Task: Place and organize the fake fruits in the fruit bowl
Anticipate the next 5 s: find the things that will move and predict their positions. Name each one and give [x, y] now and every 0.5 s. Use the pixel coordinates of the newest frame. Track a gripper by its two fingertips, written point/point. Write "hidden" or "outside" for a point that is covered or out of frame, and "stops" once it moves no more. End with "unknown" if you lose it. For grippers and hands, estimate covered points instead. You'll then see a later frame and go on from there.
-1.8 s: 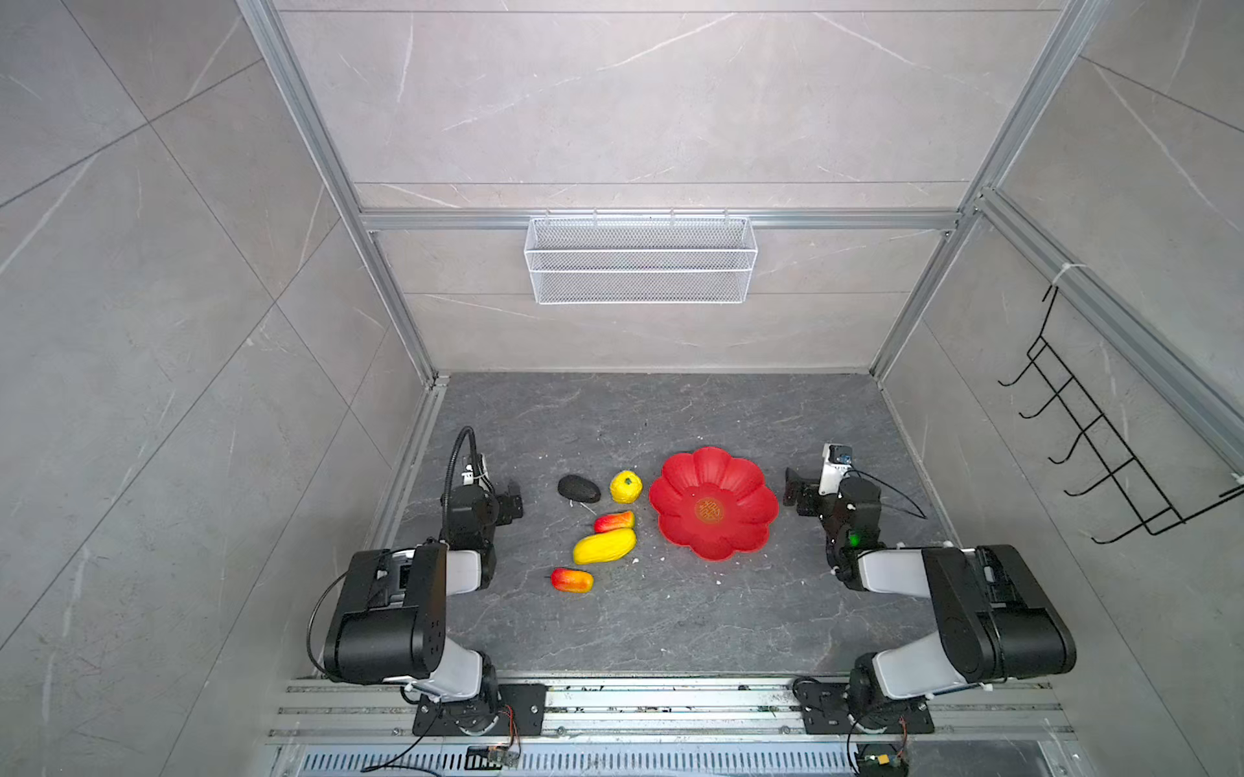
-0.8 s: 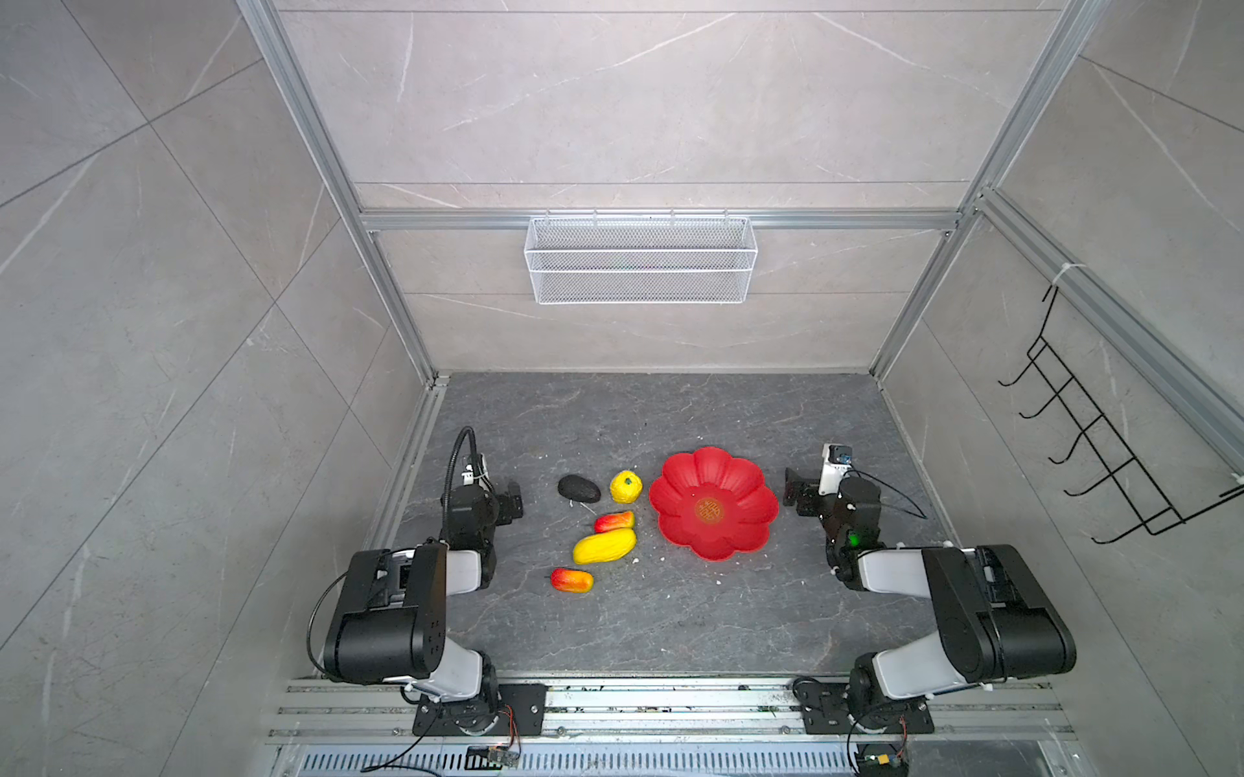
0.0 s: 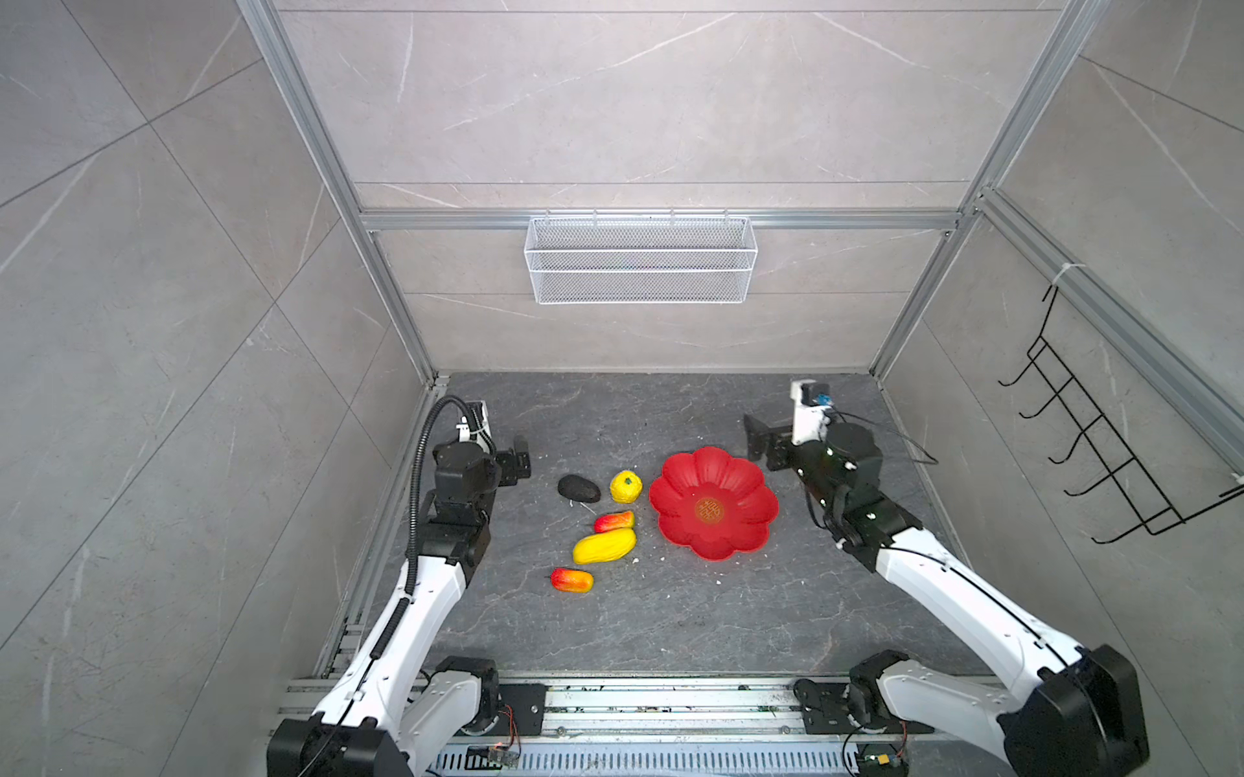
yellow apple: [626, 486] [626, 486] [626, 486] hidden hidden [678, 436] [709, 481] stops
left gripper: [521, 437]/[519, 455] [529, 474]/[524, 496] [535, 503]/[529, 528] stops
right gripper: [752, 453]/[748, 416] [671, 475]/[679, 443] [608, 496]/[627, 467] [616, 501]/[631, 474] [639, 481]/[648, 454] [680, 457]/[684, 426] [709, 494]/[713, 468] [705, 494]/[710, 465] [685, 499]/[692, 466] [621, 546]/[634, 513] [597, 565]/[611, 535]

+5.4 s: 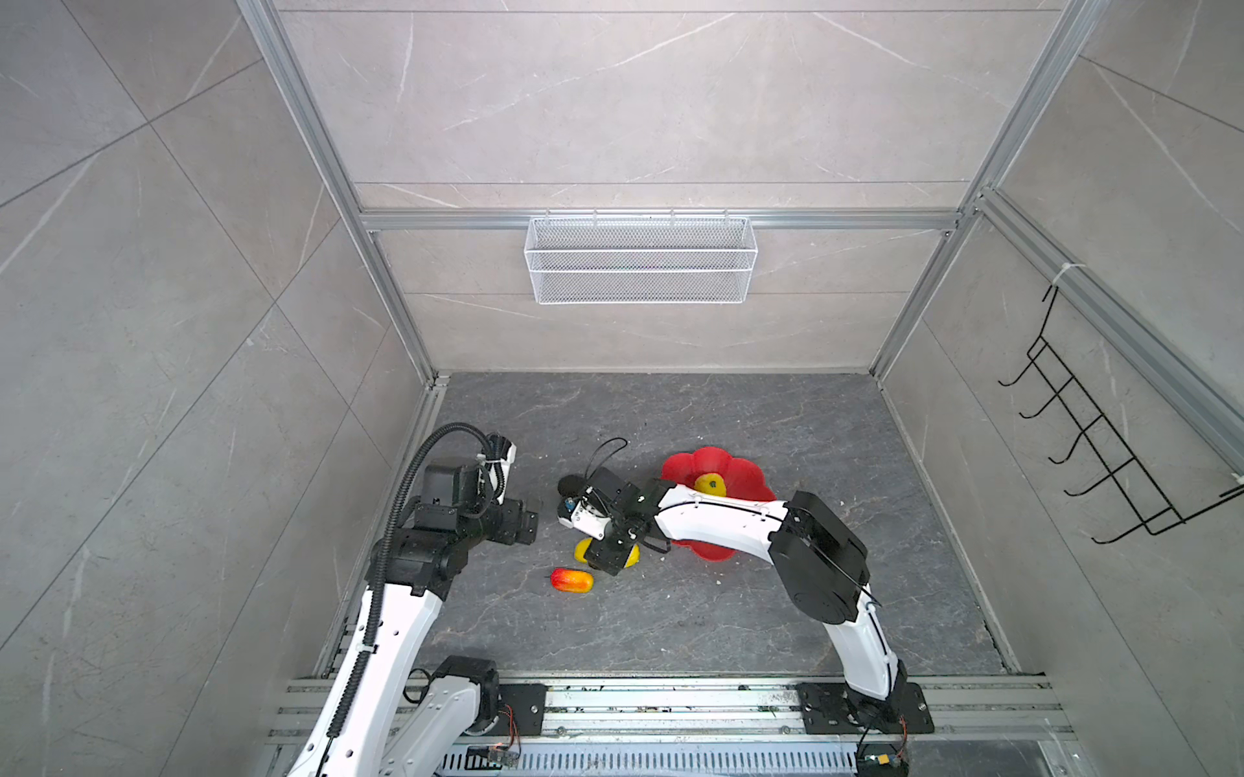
large yellow mango: [608, 552] [620, 532] [720, 485] [747, 497] [742, 501] [737, 505] [737, 505] hidden hidden [737, 505] hidden
dark avocado: [577, 488] [577, 488] [577, 488] [577, 488] [577, 488] [577, 488] [577, 488] [578, 488] [579, 488] [639, 457] [672, 489]
right gripper: [601, 565]/[612, 538] [620, 548]/[632, 521] [717, 497]/[736, 478] [737, 504]/[761, 491] [734, 501]/[759, 488] [712, 497]/[739, 479] [616, 526]/[636, 493] [594, 515]/[609, 486] [577, 503]/[587, 478] [636, 474]/[651, 450] [666, 503]/[686, 483]

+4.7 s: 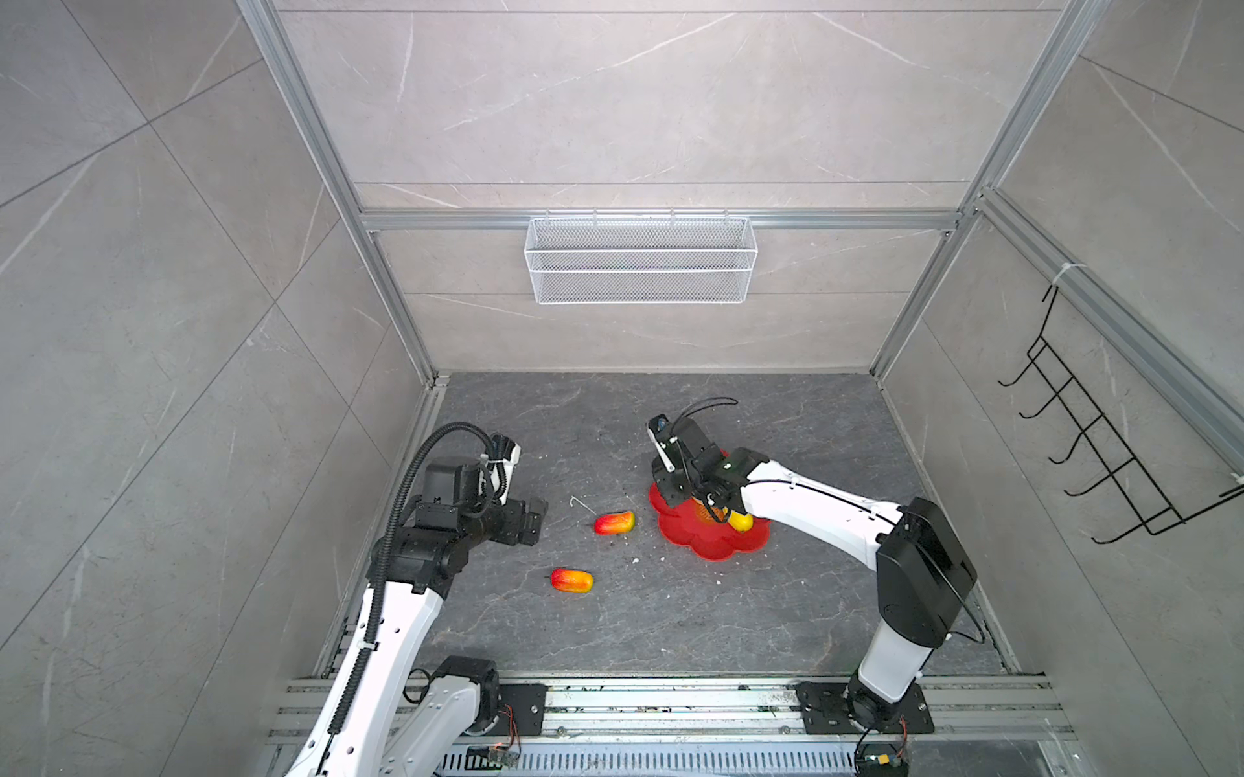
dark avocado: [667, 478] [676, 497] [683, 509] hidden hidden hidden hidden [684, 509] stops
small red-orange mango: [614, 523] [614, 523] [614, 523] [614, 523] [614, 523] [614, 523] [625, 510] [685, 506] [719, 517] [718, 524] hidden
right gripper: [663, 493]/[680, 472] [668, 510]/[690, 491] [666, 522]/[696, 499] [630, 537]/[656, 508] [604, 545]/[623, 514] [612, 534]/[624, 511] [628, 524]/[639, 501] [686, 521]/[700, 500] [716, 530]/[733, 510] [711, 534]/[733, 512] [647, 565]/[667, 537]

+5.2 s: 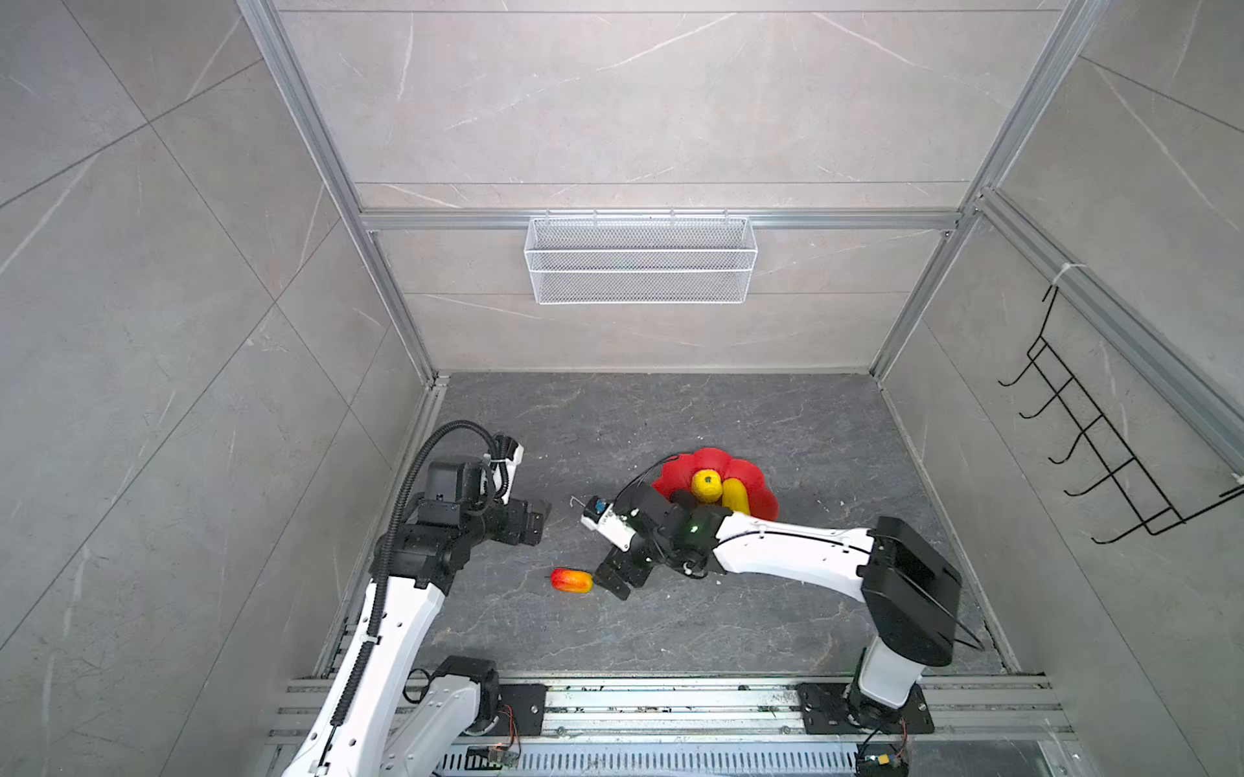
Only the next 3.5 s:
small red-orange mango: [571, 581] [571, 581] [606, 559] [667, 524] [704, 538] stops
left gripper: [544, 503]/[537, 528] [544, 503]/[537, 528] [544, 503]/[537, 528] [544, 503]/[537, 528] [544, 503]/[537, 528] [537, 476]/[533, 503] [513, 511]/[509, 524] [513, 488]/[509, 501]
right gripper: [604, 587]/[622, 556] [571, 596]/[587, 565] [607, 573]/[619, 550] [669, 540]/[682, 517] [700, 552]/[717, 530] [779, 495]/[772, 458] [799, 507]/[809, 478] [797, 503]/[807, 476]

